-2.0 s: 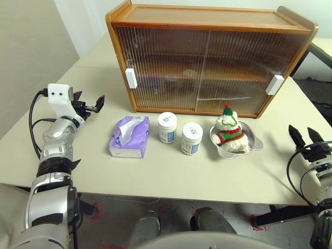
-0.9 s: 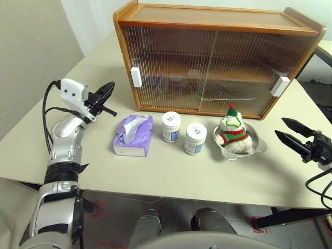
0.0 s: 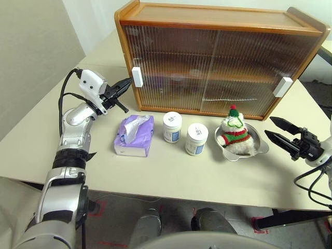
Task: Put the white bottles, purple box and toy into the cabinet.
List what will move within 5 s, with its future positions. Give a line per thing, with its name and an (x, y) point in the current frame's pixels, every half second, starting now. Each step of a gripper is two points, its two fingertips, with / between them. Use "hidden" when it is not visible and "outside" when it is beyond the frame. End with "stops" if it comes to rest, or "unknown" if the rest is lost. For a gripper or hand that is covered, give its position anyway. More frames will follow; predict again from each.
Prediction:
purple tissue pack: (134, 136) (136, 135) (137, 135) (138, 135) (134, 136) (130, 137) (132, 137) (139, 135) (139, 136) (141, 112) (149, 80)
ribbed glass sliding door with white handle: (172, 69) (175, 69) (182, 69) (203, 71) (222, 72) (232, 71) (235, 72) (244, 74) (241, 75) stops
ribbed glass sliding door with white handle: (249, 74) (252, 75) (252, 75) (253, 75) (248, 74) (240, 72) (244, 73) (255, 76) (252, 76) (251, 76) (249, 75)
left gripper: (131, 78)/(132, 79) (134, 76)/(135, 77) (141, 75)/(143, 77) (164, 77)/(165, 79) (182, 77)/(183, 79) (191, 76)/(191, 78) (158, 99)/(159, 101) (128, 129)/(128, 131) (134, 131)/(133, 139) (132, 109)/(134, 117) (139, 80)/(143, 87)
right gripper: (265, 130)/(270, 117) (263, 129)/(269, 115) (261, 131)/(266, 117) (260, 133)/(265, 118) (260, 134)/(266, 118) (261, 135)/(267, 119) (256, 132)/(261, 116) (251, 131)/(255, 116) (251, 136)/(255, 121) (251, 136)/(255, 121) (247, 135)/(252, 118)

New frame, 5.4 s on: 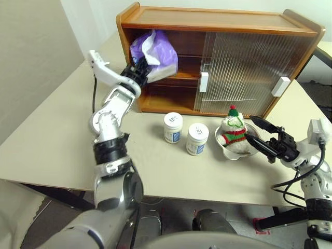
purple tissue pack: (155, 55) (162, 51) (165, 54) (169, 54) (164, 54) (158, 54) (154, 54) stops
white bottle: (173, 128) (170, 128) (170, 128) (172, 128) (170, 129) (167, 129) stops
white bottle: (197, 139) (195, 139) (194, 139) (196, 139) (195, 139) (192, 139) (190, 140) stops
ribbed glass sliding door with white handle: (238, 74) (235, 72) (234, 73) (236, 74) (234, 73) (230, 72) (228, 72) stops
ribbed glass sliding door with white handle: (247, 75) (243, 73) (242, 74) (246, 74) (243, 73) (239, 73) (237, 72) stops
left gripper: (145, 57)/(150, 63) (156, 47)/(160, 55) (160, 43)/(163, 57) (158, 62)/(170, 70) (159, 64)/(172, 70) (162, 60)/(171, 67) (162, 66)/(173, 76) (159, 91)/(169, 105) (155, 116)/(165, 133) (158, 128)/(166, 148) (162, 129)/(170, 144)
right gripper: (244, 134)/(250, 116) (240, 136)/(245, 118) (237, 138)/(241, 119) (237, 137)/(240, 118) (236, 138)/(239, 119) (234, 140)/(239, 121) (234, 142)/(237, 123) (234, 146)/(237, 124) (235, 149)/(236, 126) (235, 148)/(236, 124) (230, 140)/(234, 117)

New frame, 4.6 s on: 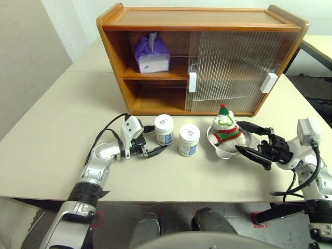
white bottle: (164, 130) (165, 128) (157, 108) (158, 96) (159, 96) (160, 95) (161, 95) (161, 94) (160, 93) stops
ribbed glass sliding door with white handle: (236, 73) (236, 73) (236, 73) (236, 73) (232, 72) (230, 72) (228, 72) (228, 72) (229, 72) (229, 72) (231, 72)
left gripper: (160, 127)/(168, 146) (162, 129)/(171, 143) (155, 112)/(167, 122) (153, 100)/(166, 107) (154, 100)/(167, 108) (153, 99)/(168, 106) (153, 98)/(170, 105) (149, 97)/(165, 104) (149, 97)/(159, 101) (148, 96)/(153, 99) (150, 95)/(153, 96)
right gripper: (235, 146)/(236, 122) (229, 138)/(233, 116) (227, 140)/(230, 118) (227, 140)/(230, 118) (227, 140)/(230, 118) (226, 141)/(230, 119) (225, 141)/(229, 119) (224, 142)/(227, 120) (222, 144)/(225, 121) (221, 146)/(223, 123) (220, 146)/(223, 124)

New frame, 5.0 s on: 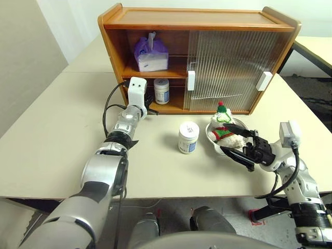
purple tissue pack: (151, 54) (150, 54) (147, 54) (141, 55) (151, 53) (153, 53) (149, 54) (146, 54) (150, 54) (149, 54) (147, 54)
white bottle: (161, 91) (168, 90) (173, 89) (169, 89) (176, 89) (178, 88) (175, 89) stops
white bottle: (188, 137) (188, 138) (186, 138) (183, 139) (189, 139) (190, 138) (188, 137) (165, 110) (154, 95) (154, 92) (153, 91)
ribbed glass sliding door with white handle: (225, 71) (224, 71) (222, 71) (216, 71) (226, 71) (227, 71) (224, 70) stops
ribbed glass sliding door with white handle: (231, 72) (231, 71) (228, 71) (224, 70) (235, 71) (236, 71) (231, 70) (228, 70) (232, 70) (231, 70) (228, 70)
left gripper: (150, 95)/(153, 96) (158, 92)/(160, 94) (164, 92)/(167, 94) (155, 102)/(159, 106) (163, 124)/(165, 143) (182, 130)/(185, 152) (190, 135)/(193, 152) (164, 109)/(173, 121) (150, 96)/(162, 103) (150, 93)/(161, 99) (148, 92)/(160, 98)
right gripper: (220, 146)/(223, 124) (219, 147)/(223, 125) (220, 148)/(224, 125) (221, 148)/(225, 125) (225, 147)/(227, 125) stops

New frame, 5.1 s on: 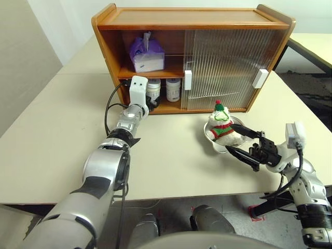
purple tissue pack: (147, 54) (147, 54) (146, 54) (147, 54) (152, 53) (155, 53) (150, 54) (146, 55) (142, 56) (140, 56) (147, 54)
white bottle: (173, 89) (173, 89) (172, 89) (173, 89) (177, 88) (180, 88) (176, 89) (172, 89) (169, 89) hidden (174, 89)
white bottle: (153, 91) (152, 92) (150, 93) (155, 93) (158, 93) (161, 92) (157, 93) (153, 94) (151, 94) (149, 94) (155, 93)
ribbed glass sliding door with white handle: (221, 70) (222, 70) (220, 70) (222, 70) (226, 71) (229, 71) (224, 71) (218, 71) (210, 71) (188, 71) (173, 70)
ribbed glass sliding door with white handle: (228, 70) (228, 70) (227, 70) (229, 70) (234, 71) (238, 71) (232, 71) (226, 70) (218, 70) (198, 70) (192, 70)
left gripper: (147, 92)/(160, 98) (144, 93)/(162, 98) (143, 95)/(161, 100) (144, 99)/(164, 105) (171, 98)/(182, 102) (198, 94)/(200, 96) (197, 89)/(199, 91) (197, 84)/(199, 86) (191, 81)/(193, 83) (170, 80)/(172, 82) (153, 80)/(155, 81)
right gripper: (225, 146)/(229, 125) (226, 146)/(230, 125) (227, 144)/(231, 124) (230, 140)/(237, 121) (233, 138)/(239, 120) (236, 137)/(242, 119) (235, 138)/(241, 120) (234, 139)/(240, 121) (233, 140)/(239, 122) (232, 142)/(237, 125) (230, 144)/(235, 126)

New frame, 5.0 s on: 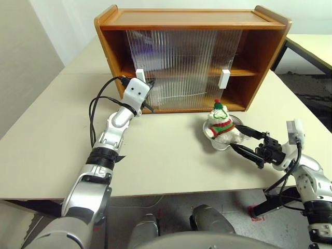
purple tissue pack: (147, 54) (151, 53) (155, 52) (161, 52) (162, 52) (158, 53) (159, 53) (161, 53) (158, 52) (162, 52) (158, 53)
white bottle: (174, 89) (176, 89) (180, 88) (184, 88) (185, 88) (182, 89) (183, 89) (184, 88) (182, 88) (185, 88) (181, 89)
white bottle: (155, 93) (158, 93) (161, 92) (166, 92) (167, 92) (164, 92) (165, 92) (166, 92) (164, 92) (167, 92) (163, 93)
ribbed glass sliding door with white handle: (173, 70) (171, 70) (164, 69) (169, 70) (170, 70) (168, 70) (168, 70) (168, 70) (165, 70) (169, 70) (164, 70)
ribbed glass sliding door with white handle: (192, 70) (197, 70) (202, 70) (208, 71) (209, 72) (206, 72) (201, 71) (187, 71) (174, 70) (177, 70) (173, 71)
left gripper: (153, 80)/(155, 81) (148, 82)/(150, 83) (135, 90)/(137, 92) (157, 89)/(161, 96) (160, 93)/(175, 115) (147, 101)/(163, 120) (131, 103)/(148, 120) (128, 104)/(145, 120) (128, 105)/(145, 121) (127, 108)/(144, 124) (129, 107)/(145, 125)
right gripper: (230, 144)/(235, 126) (229, 143)/(234, 125) (230, 143)/(234, 125) (231, 139)/(236, 123) (239, 123)/(243, 113) (248, 103)/(251, 99) (245, 85)/(247, 83) (226, 84)/(228, 81) (213, 85)/(215, 82) (232, 103)/(237, 94) (235, 135)/(239, 121)

